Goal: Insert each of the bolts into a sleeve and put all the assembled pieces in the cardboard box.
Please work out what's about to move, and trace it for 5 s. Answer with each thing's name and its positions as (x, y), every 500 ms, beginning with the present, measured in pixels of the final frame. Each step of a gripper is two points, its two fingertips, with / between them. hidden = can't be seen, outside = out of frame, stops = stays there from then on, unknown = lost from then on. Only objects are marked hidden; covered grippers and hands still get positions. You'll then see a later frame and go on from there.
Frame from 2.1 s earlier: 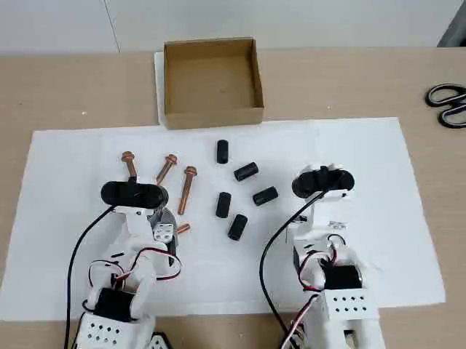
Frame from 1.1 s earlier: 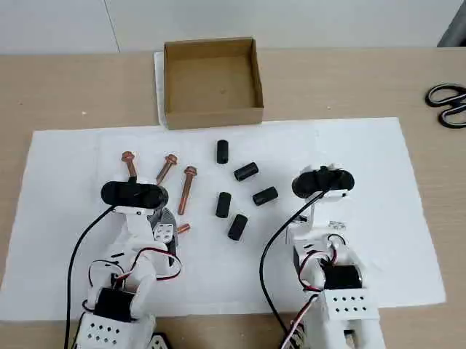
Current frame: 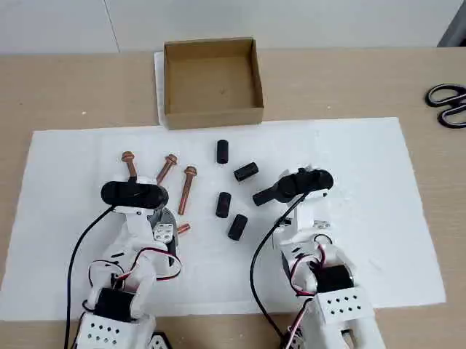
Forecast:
copper bolt: (186, 190) (186, 190) (186, 190) (186, 190) (186, 190) (186, 190) (186, 190) (186, 190) (186, 190) (186, 190) (187, 180)
left gripper: (155, 206)/(162, 207) (149, 195)/(163, 197) (132, 195)/(150, 194) (131, 172)/(155, 176) (153, 175)/(178, 180) (163, 174)/(188, 180) (169, 166)/(193, 174) (178, 172)/(200, 179) (180, 176)/(198, 182) (182, 177)/(195, 181) (186, 168)/(195, 171)
right gripper: (291, 200)/(297, 198) (303, 192)/(312, 190) (324, 196)/(335, 195) (325, 214)/(338, 214) (320, 221)/(335, 221) stops

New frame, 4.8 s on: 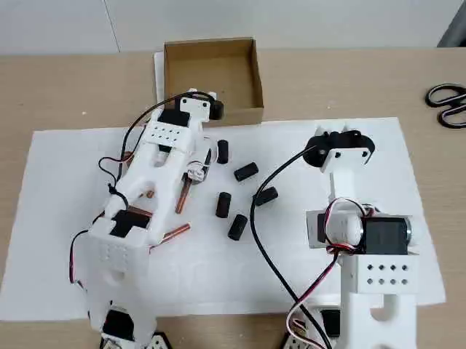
copper bolt: (186, 189) (188, 166) (150, 150) (117, 178) (102, 189) (98, 191) (100, 195) (102, 198) stops
left gripper: (185, 177)/(194, 181) (187, 153)/(197, 156) (147, 137)/(157, 138) (112, 162)/(123, 162) (96, 172)/(108, 172) (91, 174)/(103, 173) (94, 179)/(106, 178) (96, 182)/(107, 181) stops
right gripper: (318, 222)/(334, 222) (318, 226)/(335, 222) (305, 215)/(327, 208) (270, 201)/(292, 193) (241, 188)/(265, 182) (218, 184)/(244, 179) (209, 190)/(236, 188) (209, 197)/(235, 197) (211, 201)/(234, 202) (213, 203)/(232, 205) (212, 201)/(228, 204)

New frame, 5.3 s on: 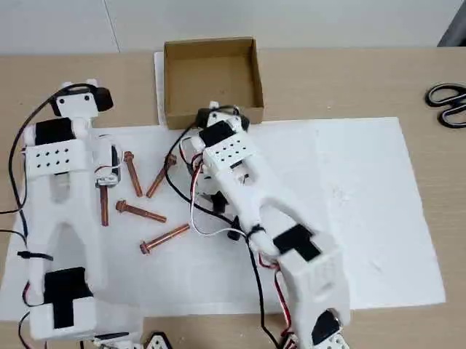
copper bolt: (103, 200) (118, 179) (125, 168) (127, 191) (146, 200) (169, 193) (172, 196) (175, 201) (182, 210) (190, 220) (191, 220)
black sleeve: (219, 201) hidden hidden hidden (229, 209) hidden hidden hidden hidden hidden hidden
left gripper: (98, 184)/(109, 183) (110, 158)/(124, 158) (112, 143)/(129, 143) (106, 173)/(124, 169) (123, 188)/(140, 182) (148, 182)/(165, 176) (151, 184)/(168, 178) (153, 190)/(171, 185) (160, 202)/(177, 200) (168, 214)/(183, 218) (169, 214)/(184, 218)
right gripper: (210, 198)/(226, 201) (218, 191)/(235, 193) (229, 188)/(246, 189) (225, 201)/(242, 198) (209, 218)/(225, 210) (194, 233)/(209, 220) (192, 233)/(206, 220) (189, 233)/(204, 220) stops

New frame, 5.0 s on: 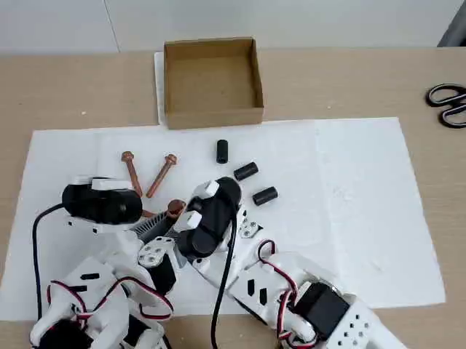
copper bolt: (191, 220) (198, 223) (195, 225) hidden (260, 159) (270, 119) hidden (236, 87) hidden hidden hidden
left gripper: (169, 214)/(184, 218) (174, 207)/(199, 229) (163, 194)/(182, 209) (134, 182)/(141, 181) (106, 176)/(113, 175) (100, 187)/(107, 186) (99, 206)/(106, 206) (96, 214)/(104, 212) stops
right gripper: (187, 232)/(202, 219) (194, 232)/(208, 219) (194, 230)/(209, 217) (217, 210)/(234, 200) (251, 161)/(269, 157) (251, 103)/(267, 104) (234, 81)/(249, 83) (230, 88)/(245, 89) (227, 87)/(245, 89) (225, 83)/(247, 84) (221, 90)/(244, 92)

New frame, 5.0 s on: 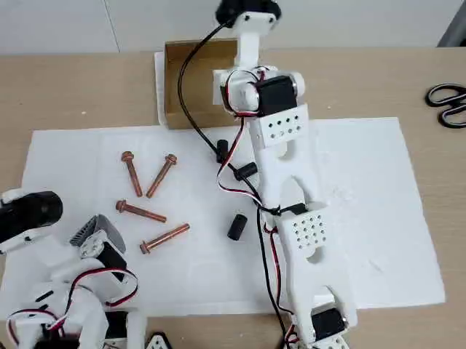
left gripper: (95, 217)/(102, 215) (85, 218)/(92, 217) stops
right gripper: (221, 90)/(244, 92) (214, 107)/(237, 111) (229, 170)/(252, 176) (224, 203)/(247, 209) (223, 217)/(246, 222) (223, 219)/(247, 223) (224, 220)/(247, 223) (224, 224)/(246, 227) (223, 222)/(246, 227) (223, 222)/(243, 226) (224, 222)/(240, 226)

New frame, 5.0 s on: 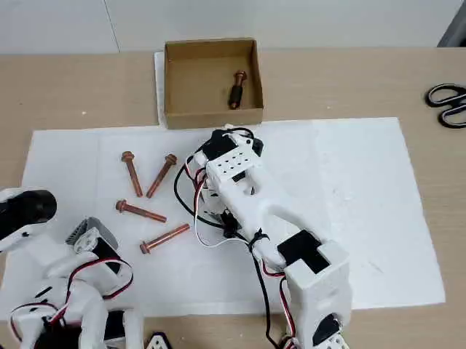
black sleeve: (232, 225) (232, 225) (232, 224) (243, 217) (282, 208) (308, 225) (309, 231) (310, 237) stops
left gripper: (85, 220)/(92, 217) (87, 220)/(94, 218) (86, 217)/(93, 215) (79, 197)/(87, 194) (85, 176)/(99, 169) (101, 170)/(123, 156) (110, 169)/(131, 157) (118, 167)/(140, 158) (121, 164)/(143, 155) (125, 173)/(140, 170) (127, 174)/(137, 172)
right gripper: (224, 222)/(240, 226) (224, 222)/(240, 226) (224, 221)/(240, 225) (235, 213)/(252, 217) (275, 203)/(291, 209) (301, 219)/(317, 227) (302, 225)/(318, 234) (303, 231)/(319, 240) stops

